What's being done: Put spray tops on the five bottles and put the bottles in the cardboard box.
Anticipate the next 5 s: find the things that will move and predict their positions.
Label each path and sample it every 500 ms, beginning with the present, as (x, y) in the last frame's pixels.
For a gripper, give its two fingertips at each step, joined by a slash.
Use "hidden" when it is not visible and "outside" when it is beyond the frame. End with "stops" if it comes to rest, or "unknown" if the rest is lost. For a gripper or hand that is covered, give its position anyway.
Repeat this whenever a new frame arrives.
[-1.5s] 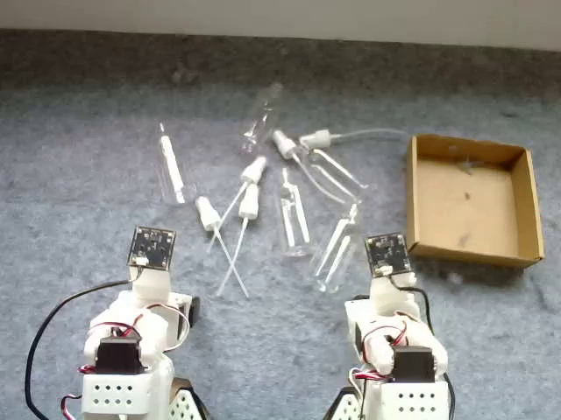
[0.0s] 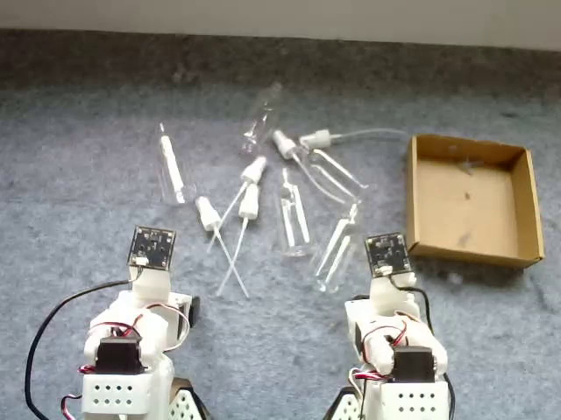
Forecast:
left gripper: (161, 308)/(184, 312) (161, 308)/(184, 312) (161, 308)/(184, 312) (161, 304)/(184, 308) (161, 296)/(185, 300) (163, 280)/(187, 282) (162, 263)/(183, 265) (160, 244)/(179, 246) (162, 209)/(180, 210) (163, 182)/(183, 183) (162, 175)/(185, 171)

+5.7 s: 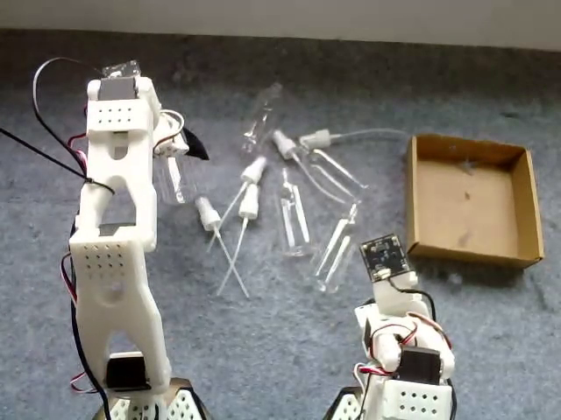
clear plastic bottle: (174, 168) (174, 168) (172, 166) (169, 165) (184, 172) (198, 192) (191, 247) (187, 259) (181, 254) (176, 249) (171, 247)
left gripper: (161, 173)/(209, 159) (160, 180)/(209, 169) (160, 184)/(199, 178) (158, 183)/(189, 185) (169, 190)/(199, 201) (179, 209)/(207, 228) (168, 253)/(198, 274) (161, 247)/(197, 275) (163, 247)/(198, 270) (164, 247)/(199, 264) (162, 247)/(197, 262)
right gripper: (371, 301)/(384, 297) (371, 301)/(384, 297) (371, 301)/(384, 297) (371, 301)/(384, 297) (371, 301)/(384, 297) (375, 300)/(389, 297) (399, 296)/(413, 294) (411, 286)/(425, 284) (386, 256)/(400, 253) (362, 226)/(376, 221) (337, 211)/(351, 207)

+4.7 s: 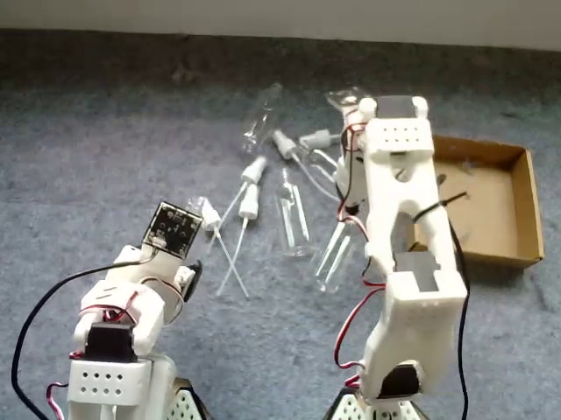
right gripper: (352, 213)/(366, 208) (328, 210)/(342, 206) (303, 206)/(317, 204) (278, 202)/(292, 202) (266, 203)/(280, 204) (255, 202)/(269, 204) (249, 193)/(266, 195) (243, 185)/(263, 186) (242, 182)/(261, 184) (246, 178)/(262, 180) (268, 155)/(283, 157)

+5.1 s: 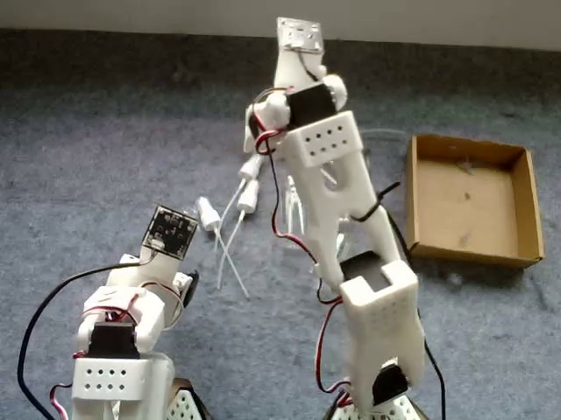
clear plastic bottle: (168, 254) (188, 266) (171, 248) (173, 247) (174, 246) (175, 246) stops
left gripper: (160, 256)/(196, 271) (175, 265)/(210, 291) (152, 236)/(188, 262) (152, 237)/(195, 261) (153, 239)/(201, 263) (152, 244)/(205, 269) (150, 256)/(176, 264) (147, 268)/(161, 271) (151, 271)/(165, 275) stops
right gripper: (278, 149)/(293, 150) (330, 187)/(345, 186) (377, 225)/(392, 224) (387, 230)/(402, 229) (387, 235)/(402, 233) (384, 241)/(400, 239) (374, 243)/(396, 243) (343, 256)/(386, 255) (330, 237)/(386, 257) (320, 247)/(370, 267) (318, 256)/(360, 259)

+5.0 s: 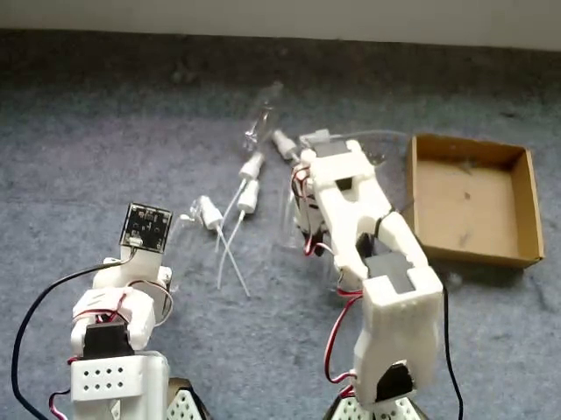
clear plastic bottle: (337, 246) (335, 245) (333, 242) (335, 238) (341, 234) (360, 218) (379, 195) (382, 223) (384, 251) (377, 254) (374, 249)
left gripper: (151, 271)/(165, 275) (151, 272)/(165, 276) (152, 273)/(166, 276) (152, 273)/(166, 277) (153, 274)/(167, 277) (153, 274)/(167, 277) (151, 272)/(165, 276) (145, 262)/(159, 266) (139, 251)/(153, 257) (126, 240)/(140, 248) (153, 223)/(167, 233)
right gripper: (318, 256)/(360, 259) (318, 264)/(356, 256) (316, 250)/(355, 247) (319, 247)/(354, 240) (326, 244)/(358, 235) (343, 230)/(377, 222) (363, 213)/(400, 204) (360, 230)/(399, 224) (357, 248)/(398, 243) (349, 246)/(390, 241) (345, 239)/(387, 236)

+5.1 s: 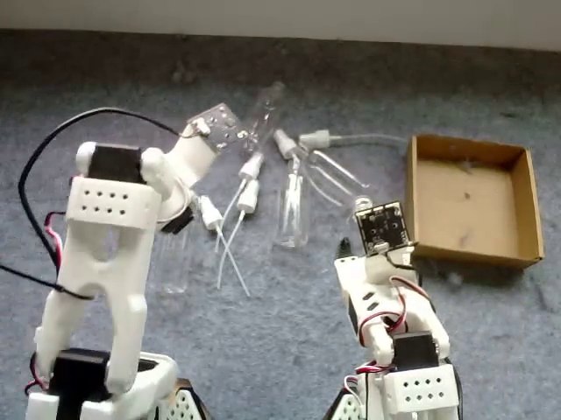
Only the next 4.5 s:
clear plastic bottle: (373, 248) (375, 259) (377, 262) (377, 262) (377, 262) (377, 262) (377, 262) (377, 262) (372, 262) (367, 262)
white spray top with tube: (239, 220) (239, 220) (239, 220) (239, 220) (240, 220) (249, 223) (247, 224) (247, 224) (244, 216) (242, 208)
left gripper: (160, 220)/(174, 230) (206, 194)/(222, 206) (231, 192)/(253, 207) (235, 196)/(266, 212) (238, 196)/(268, 210) (251, 202)/(273, 214) (254, 214)/(270, 226) (256, 214)/(269, 224) (255, 204)/(268, 214) (254, 194)/(267, 204)
right gripper: (345, 237)/(387, 235) (345, 246)/(387, 246) (344, 249)/(387, 250) (344, 249)/(387, 250) (344, 249)/(387, 250) (344, 249)/(387, 250) (344, 249)/(387, 250) (344, 249)/(387, 250) (338, 250)/(381, 250) (332, 251)/(375, 250)

